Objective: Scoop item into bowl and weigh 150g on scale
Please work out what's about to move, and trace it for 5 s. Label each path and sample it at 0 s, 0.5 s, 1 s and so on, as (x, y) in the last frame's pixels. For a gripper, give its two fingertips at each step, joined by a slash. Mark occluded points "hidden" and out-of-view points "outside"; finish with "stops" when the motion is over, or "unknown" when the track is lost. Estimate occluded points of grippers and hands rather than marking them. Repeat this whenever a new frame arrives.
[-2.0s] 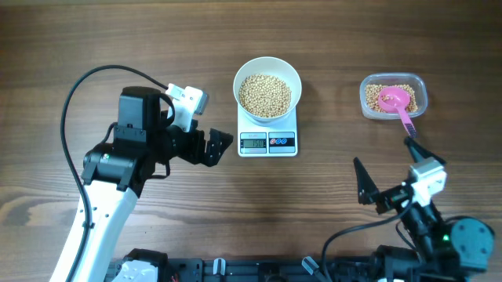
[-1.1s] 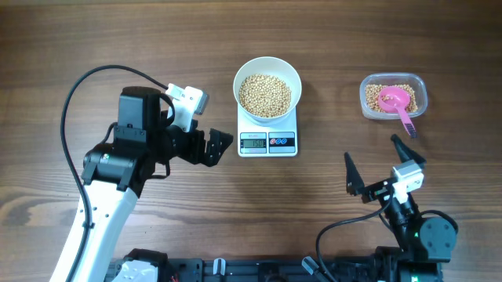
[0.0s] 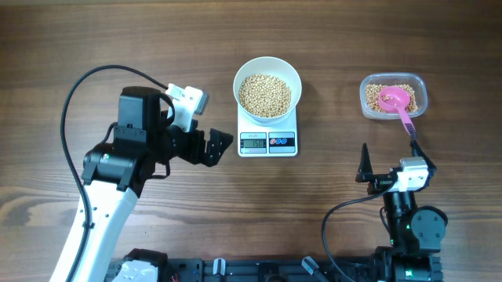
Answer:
robot's left gripper: (198, 124)/(231, 138) (198, 124)/(231, 138) (198, 124)/(231, 138) (198, 124)/(231, 138) (198, 124)/(231, 138) (198, 125)/(231, 139) (194, 119)/(228, 138) (165, 131)/(207, 150) (159, 128)/(201, 147) (143, 131)/(188, 146) (137, 136)/(184, 149)

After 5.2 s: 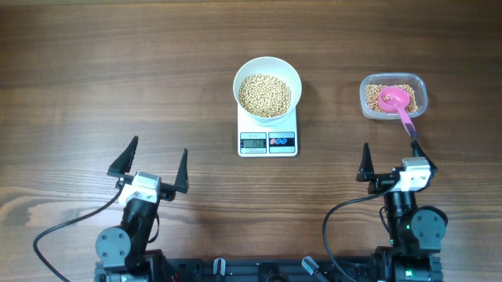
robot's left gripper: (138, 137)/(184, 150) (134, 143)/(177, 147) (134, 149)/(174, 149) (125, 151)/(167, 149) stops

